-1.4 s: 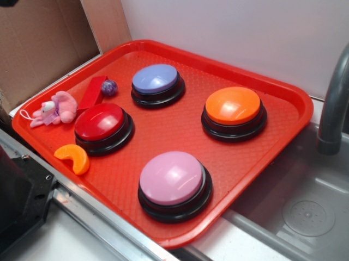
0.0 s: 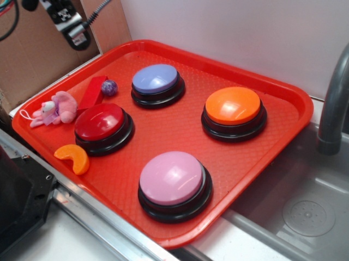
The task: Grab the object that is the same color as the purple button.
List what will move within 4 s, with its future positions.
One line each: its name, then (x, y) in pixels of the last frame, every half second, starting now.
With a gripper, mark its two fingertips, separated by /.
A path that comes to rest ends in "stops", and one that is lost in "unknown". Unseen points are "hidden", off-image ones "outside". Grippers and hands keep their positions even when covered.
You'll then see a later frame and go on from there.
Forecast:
purple marbled ball: (109, 88) (109, 88) (109, 88) (109, 88) (109, 88) (108, 82) (105, 72) (103, 61) (101, 55)
robot's right gripper: (75, 29)/(87, 44) (101, 42)/(108, 62) (110, 60)/(112, 79) (112, 63)/(113, 84) (116, 73)/(114, 95) (115, 82)/(113, 103) (117, 85)/(116, 100) (114, 79)/(116, 92) (111, 48)/(125, 57)

